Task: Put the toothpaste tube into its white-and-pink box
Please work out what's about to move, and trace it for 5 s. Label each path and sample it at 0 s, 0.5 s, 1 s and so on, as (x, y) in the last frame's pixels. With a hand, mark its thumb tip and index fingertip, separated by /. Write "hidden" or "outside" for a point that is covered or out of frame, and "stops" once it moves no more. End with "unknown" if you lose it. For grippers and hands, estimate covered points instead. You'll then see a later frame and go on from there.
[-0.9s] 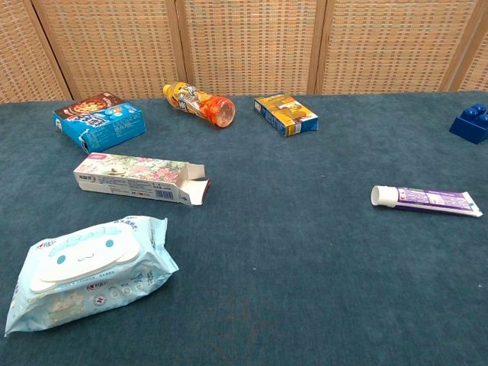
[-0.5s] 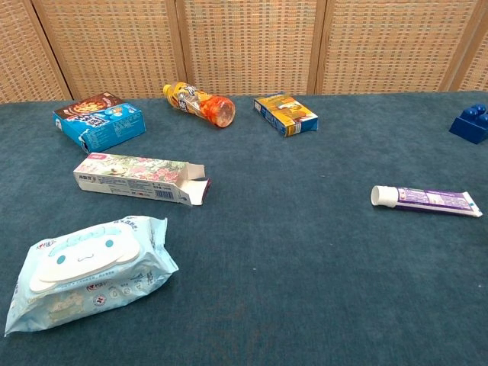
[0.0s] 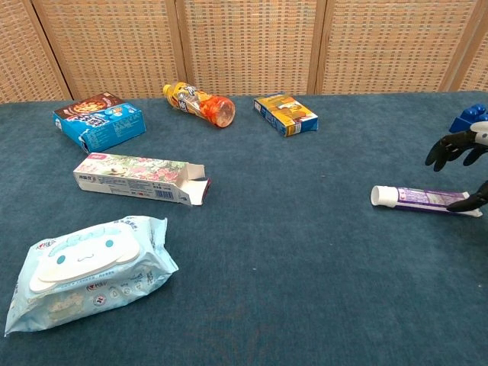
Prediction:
purple-and-white toothpaste tube: (425, 200) (425, 200) (425, 200) (427, 199) (436, 181) (452, 165) (463, 151) (468, 127) (469, 62) (442, 11) (413, 3)
white-and-pink floral toothpaste box: (140, 178) (140, 178) (140, 178) (140, 178) (140, 178) (140, 178) (139, 178) (149, 169) (198, 118) (264, 102) (322, 95)
left robot hand: outside outside outside outside outside (85, 178)/(132, 120) (103, 193)/(147, 140) (127, 188)/(148, 151) (179, 150)/(184, 106) (245, 139)/(242, 94) (297, 133)/(294, 86)
right robot hand: (448, 208)/(427, 163) (429, 207)/(418, 175) (427, 212)/(418, 185) (427, 209)/(423, 190) (439, 190)/(433, 170) (460, 173)/(453, 154) (471, 158)/(464, 139) (477, 134)/(472, 114) (486, 66)/(479, 45) outside outside

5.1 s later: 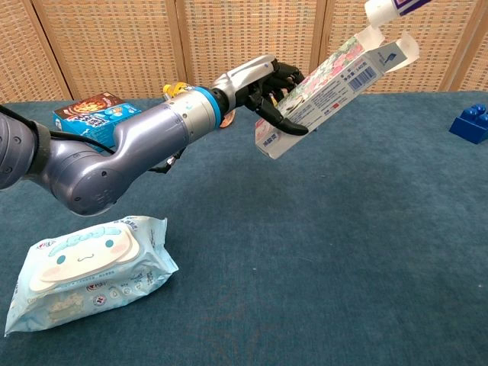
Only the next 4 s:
white-and-pink floral toothpaste box: (332, 93) (338, 69) (339, 56) (348, 55) (337, 53) (237, 83) (191, 136) (184, 186) (184, 193)
left robot hand: (307, 131)/(304, 85) (312, 111)/(308, 62) (313, 100)/(308, 49) (322, 98)/(316, 49) (313, 97)/(306, 47) (215, 118)/(220, 70) (165, 160)/(182, 115) (155, 191)/(185, 147) outside

